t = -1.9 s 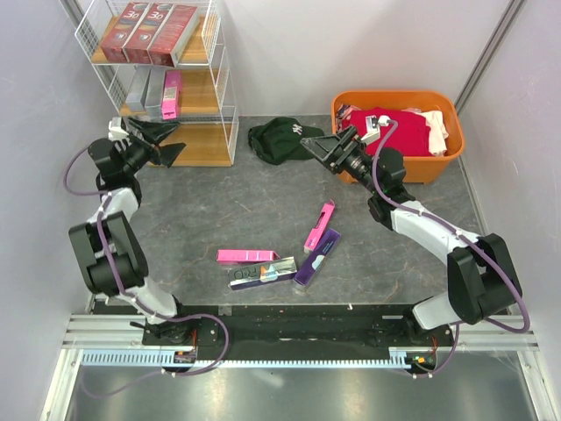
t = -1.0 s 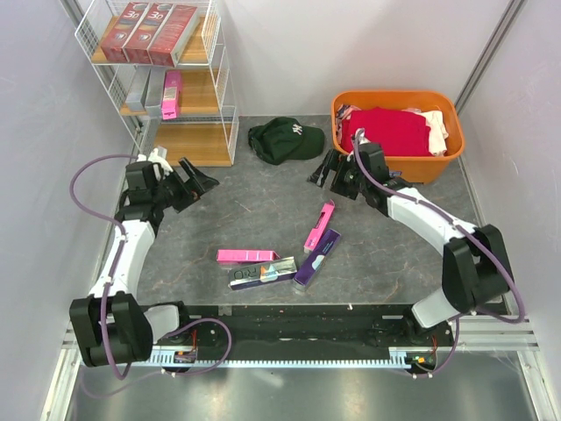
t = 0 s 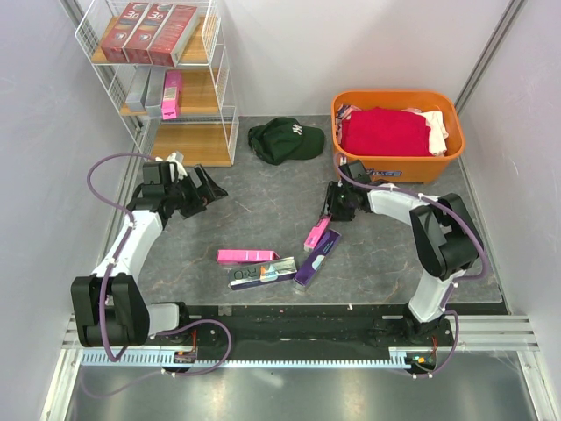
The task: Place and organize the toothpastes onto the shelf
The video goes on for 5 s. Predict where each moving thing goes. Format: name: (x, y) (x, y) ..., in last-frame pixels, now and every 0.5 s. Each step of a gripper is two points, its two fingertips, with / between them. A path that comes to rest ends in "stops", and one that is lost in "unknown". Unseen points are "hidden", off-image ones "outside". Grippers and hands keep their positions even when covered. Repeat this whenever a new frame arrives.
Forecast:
pink toothpaste box: (319, 227) (316, 202) (325, 165) (344, 126) (349, 121) (351, 120) (351, 120) (334, 128) (268, 140) (211, 149) (193, 142)
robot's left gripper: (206, 206)/(226, 193) (211, 198)/(230, 186) (239, 180)/(252, 169) (285, 160)/(282, 147) (315, 155)/(306, 144) (322, 147)/(315, 138) (324, 140)/(320, 136) (309, 148)/(305, 143) (249, 168)/(246, 162) (195, 172)/(193, 168) (183, 167)/(182, 161)
robot's right gripper: (321, 216)/(332, 219) (322, 207)/(330, 209) (325, 146)/(331, 149) (355, 110)/(359, 112) (358, 108)/(361, 111) (358, 108)/(361, 111) (358, 106)/(362, 110) (350, 107)/(363, 119) (346, 109)/(360, 121) (342, 111)/(356, 123) (341, 112)/(355, 123)

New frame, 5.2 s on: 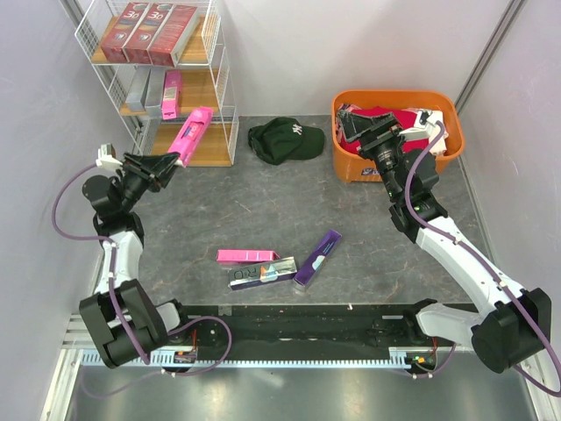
pink toothpaste box: (189, 138) (186, 121) (195, 112) (190, 100) stops
robot's left gripper: (178, 158)/(177, 153) (178, 140)/(177, 134) (187, 131)/(187, 124) (186, 119)/(185, 112) (185, 114)/(184, 107) (193, 138)/(192, 117) (202, 162)/(209, 145) (201, 190)/(216, 175) (203, 203)/(219, 187) (201, 205)/(217, 189) (201, 208)/(217, 191)
robot's right gripper: (341, 112)/(355, 123) (341, 112)/(356, 124) (341, 115)/(357, 127) (341, 116)/(357, 129) (341, 117)/(357, 130) (340, 119)/(356, 131) (336, 123)/(353, 135) (291, 149)/(313, 153) (234, 241)/(252, 220) (234, 265)/(249, 239) (237, 264)/(247, 246)

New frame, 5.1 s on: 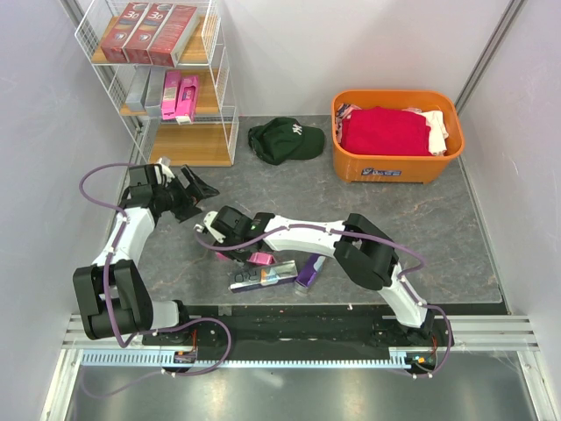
pink toothpaste box: (245, 256) (250, 228) (300, 169) (334, 139) (343, 132) (345, 131) (343, 135) (318, 142) (246, 144) (196, 147) (191, 142)
robot's left gripper: (201, 209)/(217, 192) (198, 202)/(214, 186) (217, 175)/(229, 161) (281, 163)/(285, 152) (315, 160)/(314, 157) (325, 160)/(323, 157) (328, 159)/(327, 158) (306, 158)/(306, 156) (235, 163)/(235, 160) (190, 169)/(189, 165) (185, 159)/(184, 153)
robot's right gripper: (237, 260)/(243, 249) (241, 227)/(248, 218) (297, 143)/(308, 141) (341, 122)/(347, 127) (347, 120)/(351, 125) (349, 119)/(351, 125) (349, 118)/(352, 128) (355, 115)/(359, 131) stops

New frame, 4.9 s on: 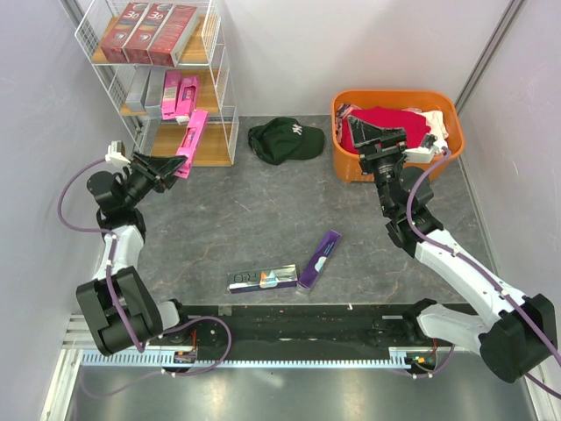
pink toothpaste box: (190, 144) (197, 130) (198, 119) (197, 105) (195, 97) stops
robot's left gripper: (186, 162)/(185, 156) (191, 148)/(190, 142) (194, 137)/(193, 131) (196, 122)/(195, 115) (193, 114)/(192, 107) (196, 120)/(194, 101) (198, 141)/(200, 123) (198, 188)/(212, 173) (220, 226)/(240, 215) (227, 216)/(249, 206) (228, 216)/(250, 207)
robot's right gripper: (351, 117)/(358, 135) (354, 116)/(360, 134) (356, 117)/(362, 135) (357, 118)/(363, 136) (356, 119)/(362, 137) (353, 120)/(360, 138) (348, 123)/(356, 141) (318, 147)/(332, 162) (320, 196)/(340, 207) (325, 224)/(346, 234) (316, 241)/(335, 246)

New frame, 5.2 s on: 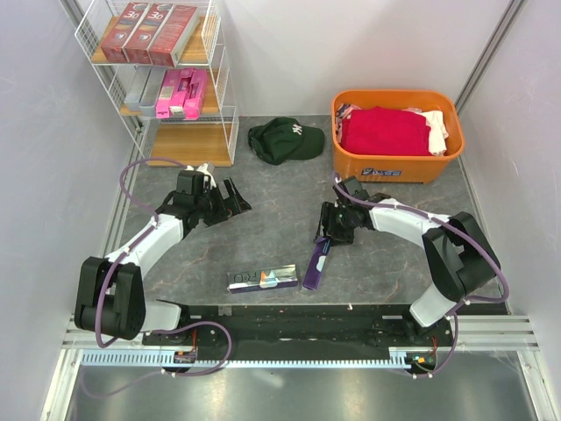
purple toothpaste box: (317, 262) (314, 248) (311, 189) (311, 139) (322, 131) (328, 127) (324, 128) (308, 131) (260, 151) (209, 173) (179, 179)
robot's left gripper: (228, 216)/(250, 207) (228, 212)/(250, 203) (240, 192)/(258, 184) (262, 171)/(266, 162) (282, 168)/(275, 160) (296, 153)/(287, 147) (301, 148)/(297, 145) (289, 145)/(286, 142) (242, 173)/(239, 167) (197, 204)/(193, 198) (165, 194)/(165, 189)
robot's right gripper: (315, 241)/(330, 244) (310, 224)/(322, 226) (303, 182)/(314, 185) (335, 116)/(343, 120) (355, 112)/(360, 117) (347, 114)/(352, 119) (346, 114)/(351, 119) (345, 108)/(356, 119) (341, 108)/(353, 120) (330, 112)/(343, 125) (325, 115)/(338, 127)

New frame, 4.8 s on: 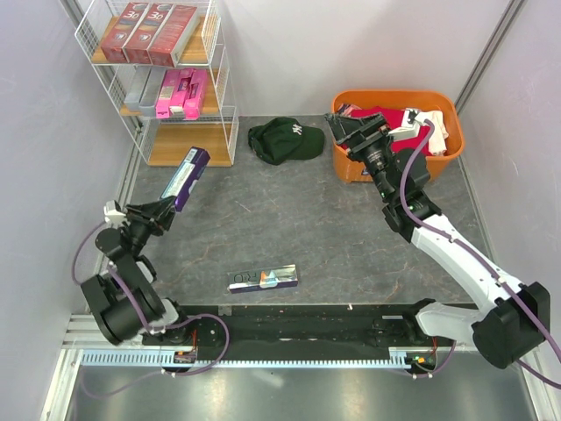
purple toothpaste box: (185, 180) (172, 179) (177, 170) (187, 156) (192, 148) stops
robot's left gripper: (177, 201)/(174, 196) (164, 198)/(163, 192) (170, 185)/(170, 178) (185, 172)/(185, 165) (192, 161)/(191, 148) (195, 182)/(195, 161) (199, 197)/(203, 177) (193, 211)/(208, 196) (191, 226)/(209, 210) stops
robot's right gripper: (327, 114)/(340, 126) (323, 116)/(337, 128) (325, 117)/(338, 129) (331, 116)/(344, 129) (327, 124)/(340, 137) (320, 132)/(333, 144) (311, 154)/(325, 166) (284, 218)/(305, 224) (285, 271)/(309, 271) (295, 294)/(310, 291) (280, 292)/(294, 290)

